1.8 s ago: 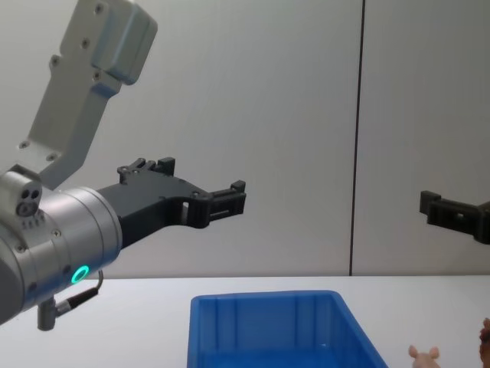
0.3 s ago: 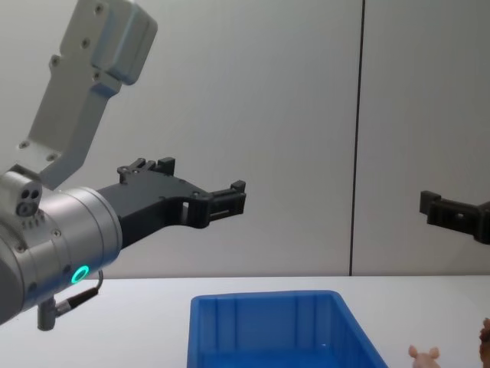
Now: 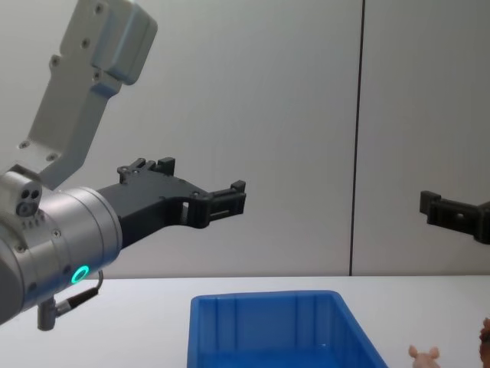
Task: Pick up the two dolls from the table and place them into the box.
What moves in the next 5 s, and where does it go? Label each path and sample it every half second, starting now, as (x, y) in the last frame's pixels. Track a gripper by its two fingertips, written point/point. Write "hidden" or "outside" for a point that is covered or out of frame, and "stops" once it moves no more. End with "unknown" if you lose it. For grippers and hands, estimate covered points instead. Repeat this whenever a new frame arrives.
brown toy lion: (487, 347) (487, 347) (487, 347) (487, 347) (487, 347) (487, 347) (487, 347) (488, 340) (488, 290) (457, 238) (397, 219)
right gripper: (425, 203)/(488, 188) (437, 209)/(488, 195) outside outside outside outside outside outside outside outside (388, 233)/(412, 227)

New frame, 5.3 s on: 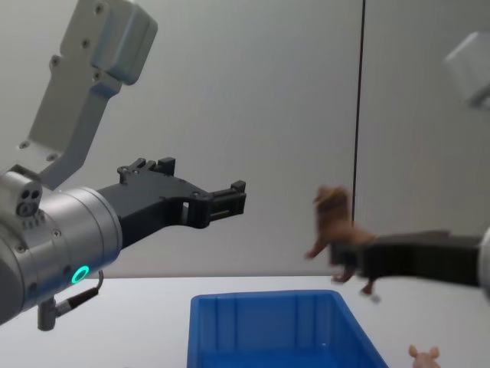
brown toy lion: (342, 237) (254, 362) hidden hidden hidden hidden hidden hidden hidden hidden hidden
pink toy pig: (425, 363) (425, 363) (425, 363) (425, 363) (425, 363) (425, 363) (425, 363) (425, 363) (423, 363) (411, 363) (404, 361)
right gripper: (335, 254)/(359, 246) (266, 321)/(310, 304) (317, 291)/(370, 275) (368, 260)/(430, 246) (418, 261)/(475, 248) (450, 309)/(488, 294) (455, 338)/(488, 322) outside outside outside outside

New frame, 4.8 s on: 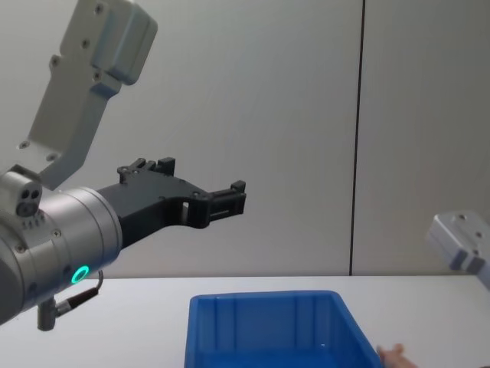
pink toy pig: (398, 363) (411, 346) (407, 302) (358, 320) (308, 339) (269, 353) stops
left gripper: (240, 195)/(168, 169) (240, 195)/(168, 169) (240, 195)/(168, 169) (240, 195)/(168, 169) (240, 195)/(168, 169) (239, 195)/(168, 169) (238, 196)/(167, 170) (237, 198)/(165, 172) (222, 213)/(151, 188) (181, 268)/(108, 248) (156, 335)/(83, 321)
right gripper: outside (403, 359)/(430, 357) (392, 321)/(420, 309) (335, 310)/(371, 295) (279, 300)/(322, 282) (246, 288)/(297, 267) (310, 269)/(363, 248) (373, 250)/(430, 228) (432, 236)/(488, 215) outside outside

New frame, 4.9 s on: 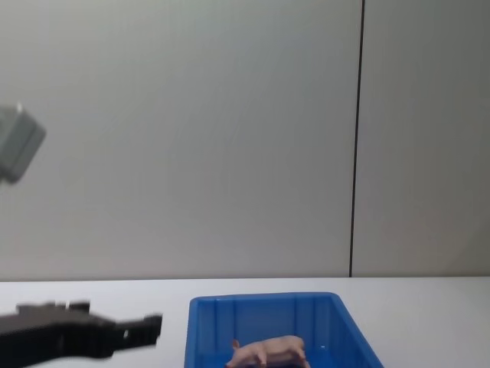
blue toy duck: hidden hidden hidden hidden hidden (113, 340) (121, 255) (171, 228) (230, 252) (284, 305) (325, 351)
left gripper: (156, 328)/(82, 314) (154, 361)/(90, 351) (165, 366)/(102, 366) outside outside (133, 350)/(108, 346) (140, 265)/(116, 258) (186, 236)/(168, 231) (245, 259)/(230, 254) (286, 271)/(268, 266) (315, 276)/(295, 273)

